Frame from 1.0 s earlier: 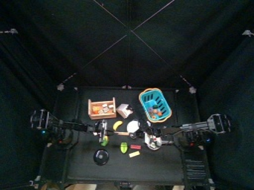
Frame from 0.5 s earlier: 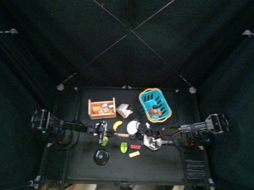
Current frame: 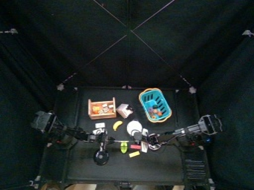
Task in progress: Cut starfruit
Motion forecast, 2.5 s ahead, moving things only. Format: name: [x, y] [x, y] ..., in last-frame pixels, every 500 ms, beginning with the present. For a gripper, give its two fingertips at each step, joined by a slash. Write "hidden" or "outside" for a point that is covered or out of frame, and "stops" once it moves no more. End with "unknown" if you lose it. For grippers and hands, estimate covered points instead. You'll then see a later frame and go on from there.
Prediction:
wooden toy knife: [122, 141] [123, 146] stops
robot's left gripper: [117, 142]/[116, 145] [118, 146]/[118, 149] stops
robot's right gripper: [133, 143]/[134, 140] [134, 147]/[134, 144] stops

